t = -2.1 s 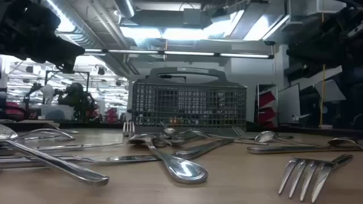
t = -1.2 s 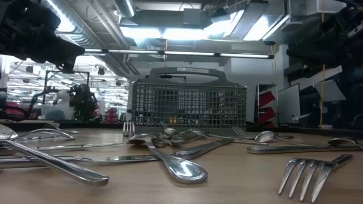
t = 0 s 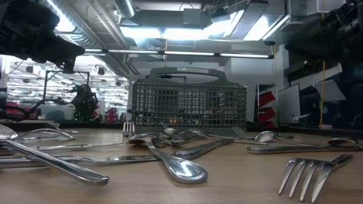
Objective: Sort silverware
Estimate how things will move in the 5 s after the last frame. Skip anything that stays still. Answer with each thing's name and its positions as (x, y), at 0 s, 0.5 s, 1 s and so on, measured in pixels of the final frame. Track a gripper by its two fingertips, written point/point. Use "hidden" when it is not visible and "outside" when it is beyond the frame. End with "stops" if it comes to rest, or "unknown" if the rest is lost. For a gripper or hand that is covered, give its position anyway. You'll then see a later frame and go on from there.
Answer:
silver spoon: (281, 140) (281, 140) (281, 140) (281, 140) (281, 140) (277, 136) (266, 121) (255, 95) (247, 76) (241, 60) (234, 43)
robot's left gripper: (83, 53)/(83, 53) (84, 47)/(84, 47) (84, 47)/(84, 47) (84, 48)/(84, 48) (84, 48)/(84, 48) (84, 48)/(84, 48) (85, 37)/(85, 37) (67, 51)/(67, 51) outside (6, 113)/(3, 108) (9, 118)/(5, 110)
robot's right gripper: (291, 42)/(289, 44) (286, 42)/(280, 47) (275, 96)/(268, 94) (281, 134)/(272, 129) (277, 143)/(268, 140) (273, 142)/(271, 141) (262, 121)/(262, 121) (251, 93)/(251, 93) (243, 75)/(243, 75) (238, 60)/(237, 60) (227, 45)/(227, 45)

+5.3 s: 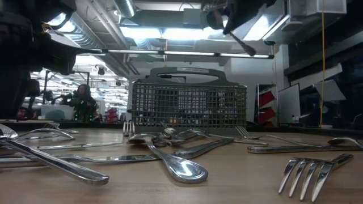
silver spoon: (230, 33) (216, 46) (208, 50) (206, 81) (207, 91) (207, 99) (206, 102) stops
silver spoon: (39, 135) (39, 135) (39, 135) (39, 135) (39, 135) (39, 135) (39, 135) (38, 135) (38, 134) (51, 111) (74, 72)
gray cutlery basket: (189, 103) (189, 103) (189, 103) (189, 103) (193, 103) stops
robot's left gripper: (9, 118)/(5, 110) (16, 119)/(13, 112) (17, 119)/(13, 112) (18, 119)/(15, 112) (18, 119)/(15, 112) (18, 119)/(15, 112) (19, 118)/(16, 111) (13, 131)/(10, 126) (12, 145)/(10, 143) (13, 147)/(13, 147) (28, 125)/(28, 125)
robot's right gripper: (227, 28)/(227, 28) (212, 39)/(212, 39) (205, 43)/(205, 43) (202, 73)/(202, 73) (206, 82)/(206, 82) (207, 85)/(207, 86) (215, 79)/(216, 79) (218, 61)/(217, 62) (218, 40)/(216, 42) (225, 21)/(221, 24) (226, 19)/(222, 22)

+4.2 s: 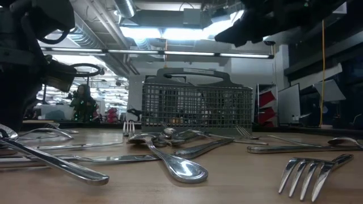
silver spoon: (37, 134) (61, 95) (84, 57) (114, 26) (174, 31) (210, 43) (208, 64) (206, 85) (208, 99) (212, 102) (215, 102)
robot's left gripper: (15, 145)/(14, 144) (17, 142)/(16, 142) (43, 104)/(43, 103) (156, 8)/(156, 8) (194, 15)/(194, 15) (211, 46)/(212, 46) (208, 71)/(208, 71) (207, 81)/(208, 81) (205, 83)/(209, 82) (202, 76)/(205, 74) (185, 65)/(188, 62)
robot's right gripper: (220, 31)/(217, 34) (227, 18)/(223, 21) (226, 19)/(222, 22) (220, 31)/(218, 32) (236, 59)/(238, 57) (251, 78)/(253, 75) (247, 86)/(248, 84) stops

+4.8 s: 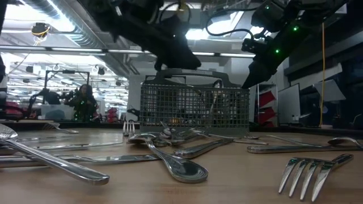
silver fork: (263, 136) (263, 136) (263, 136) (263, 136) (263, 136) (263, 136) (257, 129) (249, 118) (236, 105) (207, 86) (179, 66)
robot's left gripper: (197, 67)/(201, 64) (153, 72)/(155, 69) (106, 85)/(109, 82) (102, 85)/(103, 82) (76, 117)/(76, 117) (85, 131)/(85, 131) (97, 107)/(97, 107) (104, 98)/(104, 98) (111, 88)/(111, 88) (113, 87)/(113, 87) (115, 85)/(115, 85)
robot's right gripper: (245, 87)/(246, 86) (245, 88)/(246, 86) (244, 72)/(245, 72) (254, 64)/(256, 67) (272, 75)/(274, 77) (266, 113)/(269, 114) (266, 142)/(269, 141) (265, 140)/(266, 140) (223, 90)/(224, 90) (179, 44)/(180, 44) (170, 47)/(171, 47)

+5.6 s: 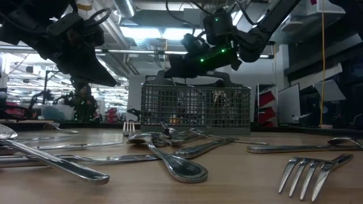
silver fork: (168, 75) (168, 88) (173, 96) (178, 104) (183, 111) stops
robot's left gripper: (115, 85)/(115, 85) (115, 85)/(115, 85) (114, 86)/(114, 86) (114, 85)/(114, 85) (113, 85)/(113, 85) (97, 88)/(97, 88) (87, 99)/(87, 99) (68, 111)/(69, 111) (57, 116)/(57, 116) (46, 118)/(56, 116) (48, 123)/(59, 120)
robot's right gripper: (168, 71)/(169, 71) (170, 82)/(171, 82) (170, 83)/(171, 83) (172, 84)/(176, 84) (178, 73)/(181, 73) (195, 51)/(196, 51) (227, 63)/(225, 63) (237, 67)/(235, 67) (246, 73)/(242, 73) stops

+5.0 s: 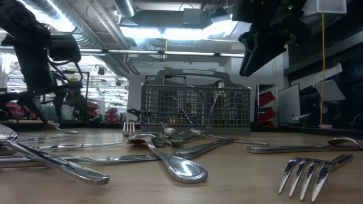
silver fork: (60, 129) (61, 129) (58, 127) (70, 92) (84, 52) (112, 33) (157, 38) (180, 66) (183, 83) (185, 93) (185, 93)
robot's left gripper: (48, 123)/(60, 121) (53, 128)/(64, 126) (57, 130)/(63, 130) (69, 126)/(69, 126) (108, 85)/(108, 85) (132, 12)/(132, 12) (163, 22)/(163, 22) (188, 54)/(188, 54) (188, 80)/(189, 80) (187, 82)/(189, 82) (186, 67)/(189, 66)
robot's right gripper: (247, 74)/(243, 73) (247, 74)/(243, 73) (247, 74)/(243, 73) (247, 74)/(244, 74) (253, 77)/(251, 77) (249, 77)/(249, 77) (249, 77)/(249, 77) (250, 77)/(250, 77) (250, 77)/(250, 77) (252, 78)/(252, 78) (255, 79)/(256, 80)

